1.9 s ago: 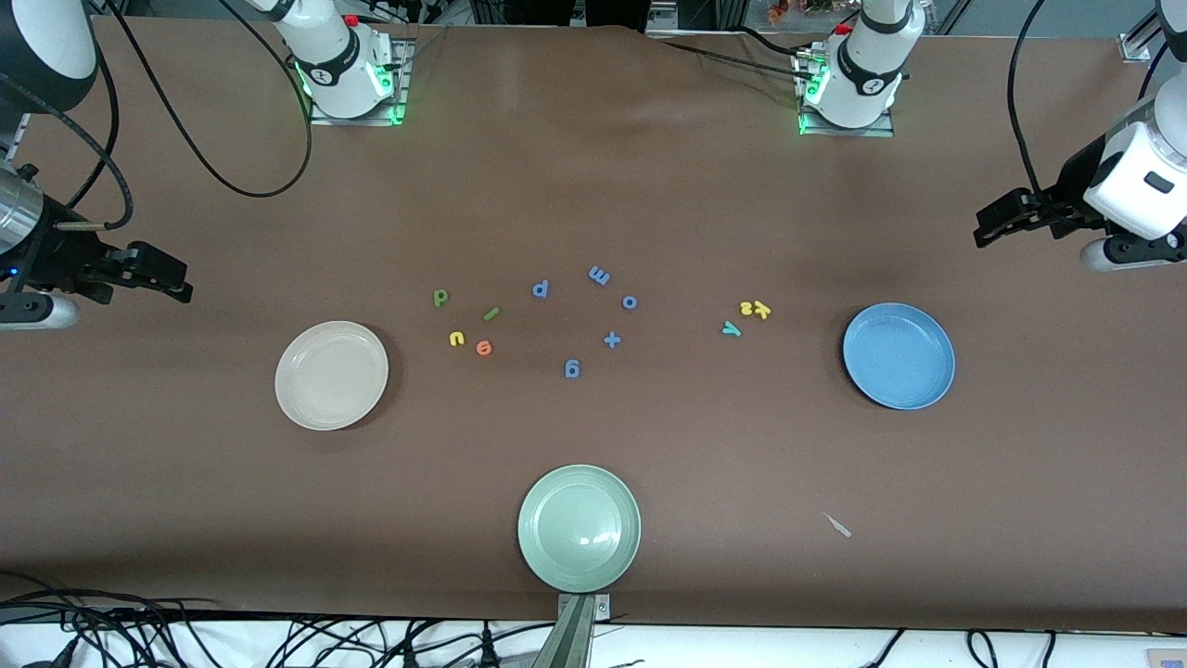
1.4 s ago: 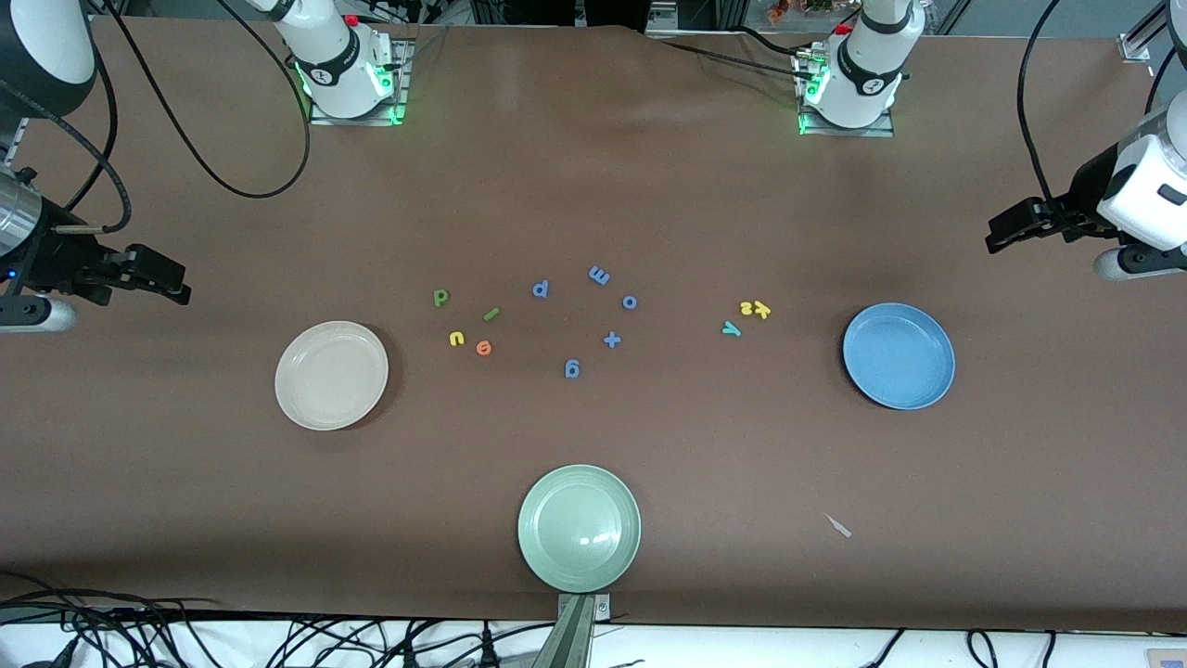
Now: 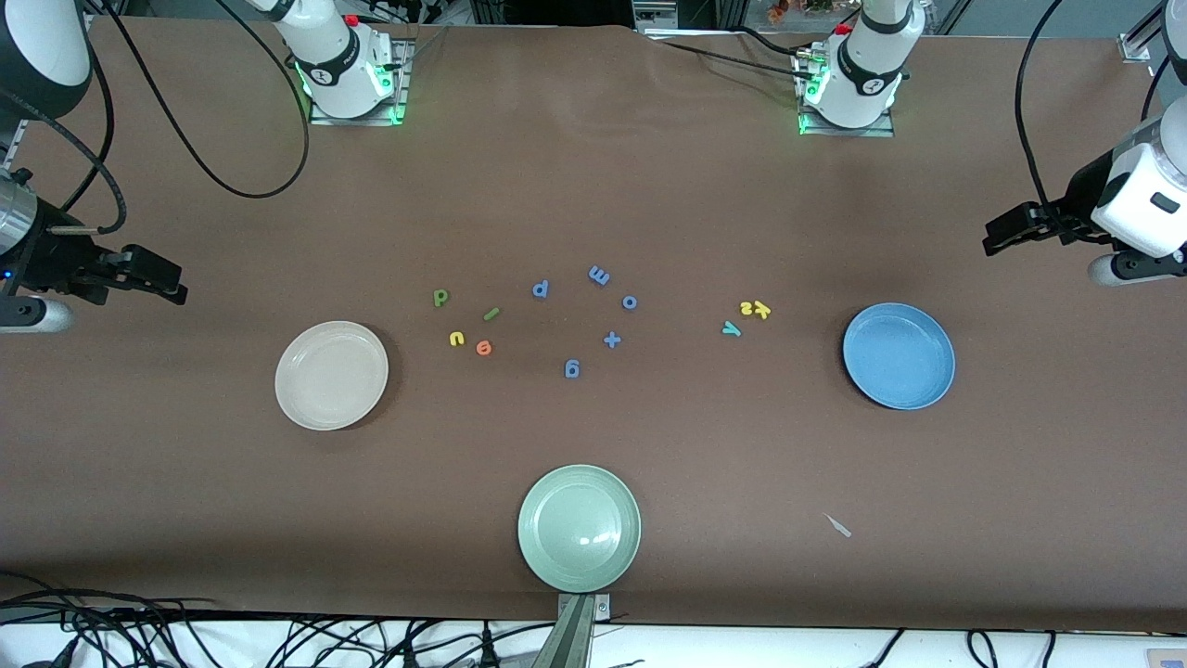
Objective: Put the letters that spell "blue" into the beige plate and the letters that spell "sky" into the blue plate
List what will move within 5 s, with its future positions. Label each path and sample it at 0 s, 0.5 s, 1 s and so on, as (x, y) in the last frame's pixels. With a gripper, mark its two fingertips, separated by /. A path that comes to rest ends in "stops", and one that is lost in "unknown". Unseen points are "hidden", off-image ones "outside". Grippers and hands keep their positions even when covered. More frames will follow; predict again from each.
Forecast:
robot's left gripper: (988, 247)/(1057, 237) (984, 251)/(1052, 241) (968, 256)/(1034, 246) (888, 287)/(946, 275) (805, 301)/(848, 274) (766, 322)/(788, 281) (739, 324)/(752, 288) (732, 342)/(742, 310) (727, 345)/(736, 315) stops
robot's right gripper: (109, 298)/(181, 297) (119, 292)/(190, 291) (123, 292)/(194, 290) (144, 291)/(214, 287) (169, 294)/(237, 288) (223, 303)/(286, 297) (309, 309)/(367, 302) (385, 312)/(437, 306) (395, 300)/(443, 296) (406, 300)/(452, 295) (418, 297)/(463, 292)

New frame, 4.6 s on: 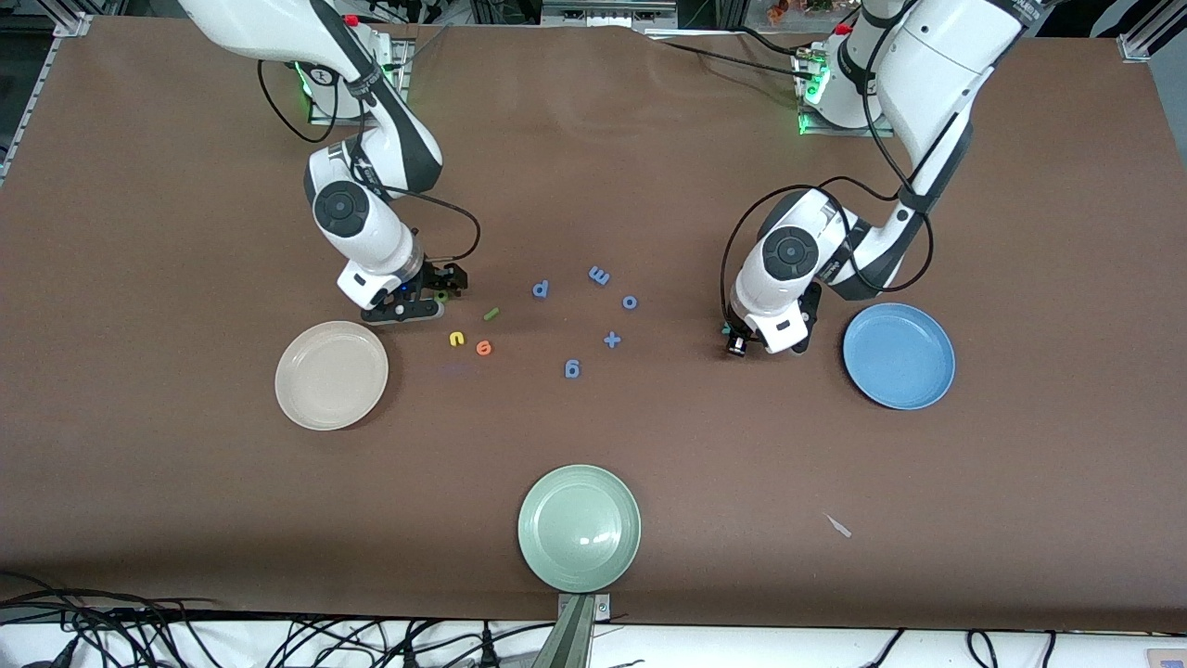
green letter b: (440, 297) (440, 297) hidden hidden hidden hidden hidden (299, 373) stops
yellow letter u: (456, 338) (456, 338) (456, 338) (456, 338) (456, 338) (456, 338) (456, 338) (456, 338) (456, 338) (456, 338) (432, 346)
teal letter y: (731, 328) (731, 329) (734, 333) (737, 337) (744, 342) (809, 357) (865, 355) (879, 351) (877, 351) hidden (877, 351)
robot's left gripper: (730, 347)/(738, 320) (730, 349)/(737, 323) (726, 344)/(732, 324) (726, 340)/(730, 329) (743, 356)/(746, 344) (803, 365)/(807, 353) (858, 356)/(863, 344) (881, 353)/(887, 339) (862, 359)/(878, 330) (799, 337)/(813, 309) (765, 324)/(777, 297)
robot's right gripper: (410, 298)/(456, 293) (418, 296)/(463, 291) (423, 296)/(460, 292) (435, 297)/(450, 296) (415, 299)/(429, 297) (324, 345)/(342, 341) (328, 361)/(362, 355) (411, 337)/(448, 336) (436, 339)/(471, 338) (445, 337)/(473, 336) (430, 344)/(443, 343)

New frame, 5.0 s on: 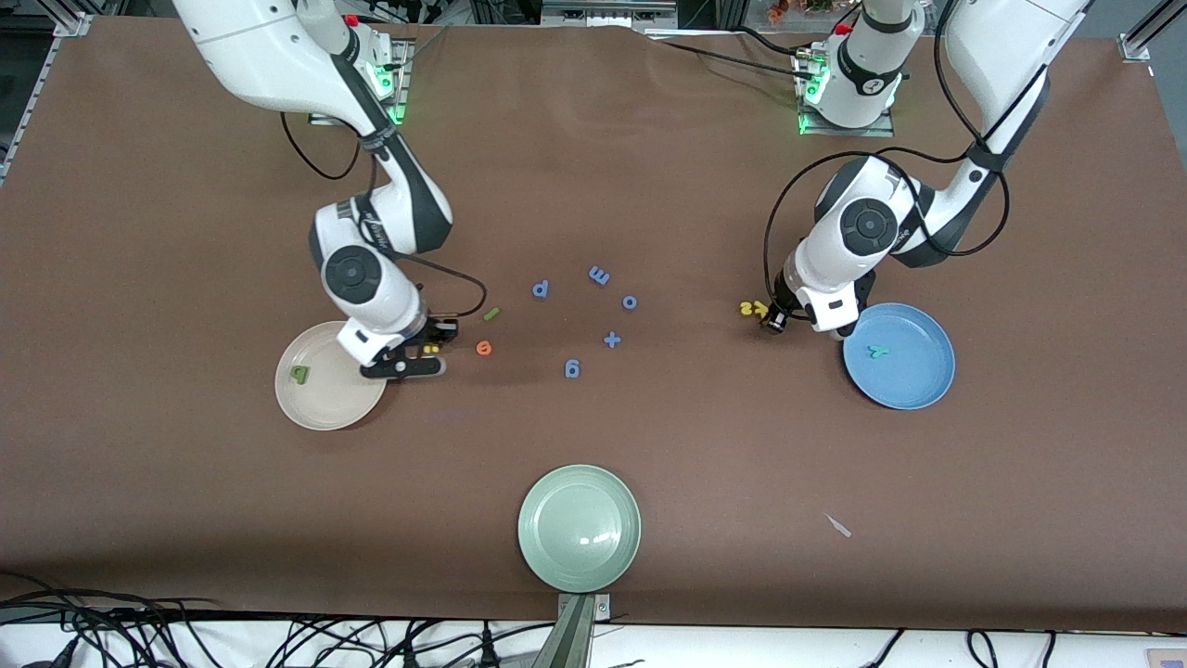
yellow letter u: (430, 347) (359, 368) (347, 371) (347, 371) (347, 371) (347, 371) (347, 371) hidden (347, 371) hidden hidden
orange letter e: (484, 347) (484, 347) (484, 347) (484, 347) hidden hidden hidden hidden (367, 358) hidden hidden
yellow letter k: (762, 310) (762, 310) hidden hidden hidden hidden (784, 327) (837, 336) (888, 336) (891, 329) hidden
robot's left gripper: (764, 324)/(777, 297) (758, 323)/(770, 297) (757, 321)/(767, 296) (758, 318)/(765, 299) (757, 317)/(764, 299) (758, 316)/(764, 301) (764, 322)/(768, 311) (841, 348)/(845, 336) (892, 346)/(897, 335) (887, 332)/(895, 319) (862, 338)/(874, 317)
robot's right gripper: (424, 344)/(438, 343) (324, 360)/(341, 357) (353, 361)/(385, 358) (431, 353)/(463, 355) (459, 354)/(489, 357) (471, 349)/(500, 352) (476, 351)/(491, 353) (416, 358)/(431, 359) (341, 359)/(356, 358) (363, 354)/(389, 353) (436, 331)/(462, 339)

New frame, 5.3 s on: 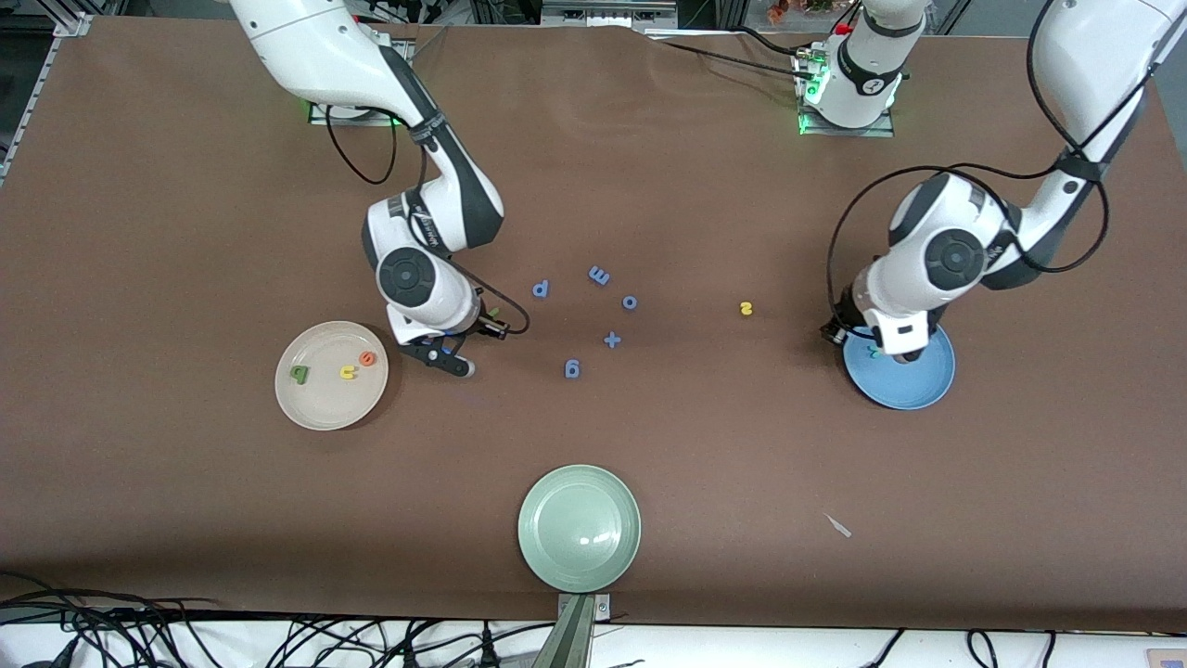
green letter l: (492, 314) (492, 314) hidden hidden hidden hidden hidden (351, 349) stops
robot's left gripper: (824, 330)/(836, 309) (757, 315)/(766, 293) (745, 315)/(757, 299) (742, 314)/(757, 301) (742, 314)/(759, 303) (740, 313)/(758, 304) (740, 312)/(758, 304) (738, 310)/(755, 302) (743, 310)/(753, 306) (775, 323)/(785, 318) (864, 339)/(874, 333)
robot's right gripper: (470, 323)/(494, 333) (477, 318)/(499, 330) (488, 317)/(501, 325) (474, 321)/(478, 324) (375, 344)/(380, 345) (338, 351)/(349, 352) (311, 354)/(340, 359) (218, 332)/(282, 331) (151, 288)/(223, 280) (118, 247)/(191, 239) (144, 230)/(216, 223)

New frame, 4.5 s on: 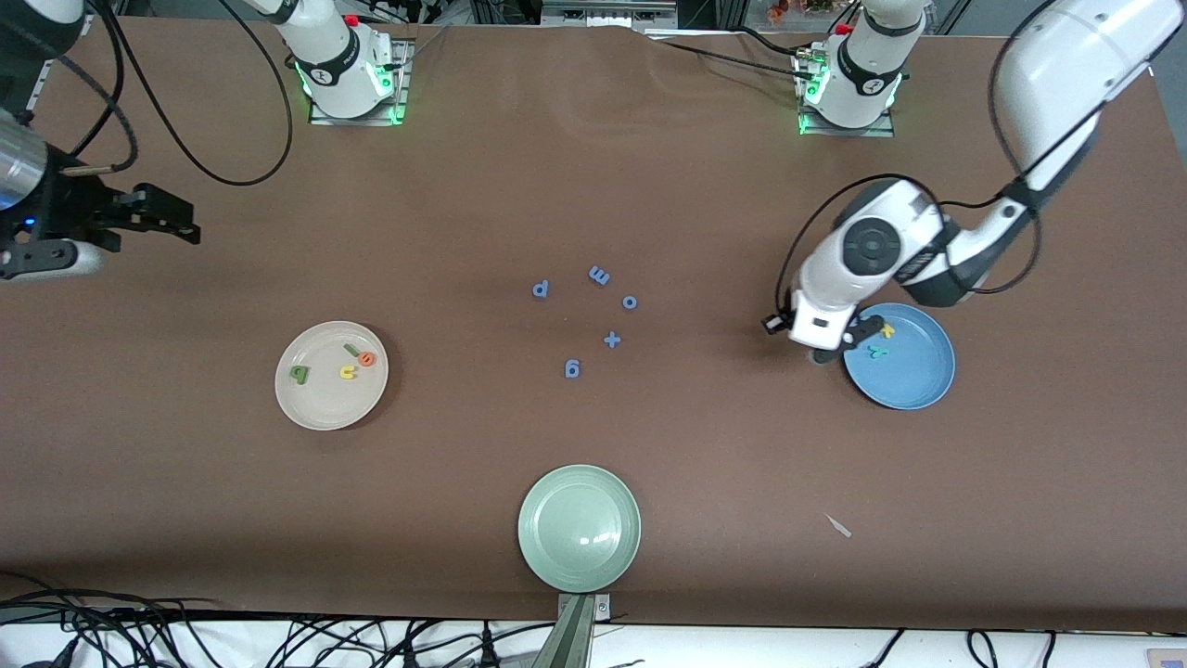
robot's left gripper: (778, 324)/(788, 319) (868, 339)/(878, 334) (908, 337)/(918, 333) (919, 343)/(934, 335) (944, 368)/(978, 347) (1012, 380)/(1051, 353) (994, 366)/(1038, 336) (985, 325)/(1037, 296) (998, 265)/(1063, 247) (1000, 217)/(1070, 206) (1014, 225)/(1086, 214)
robot's right gripper: (121, 246)/(194, 238) (143, 230)/(215, 223) (126, 225)/(201, 219) (108, 224)/(184, 220) (102, 234)/(179, 231) (89, 235)/(167, 233) stops

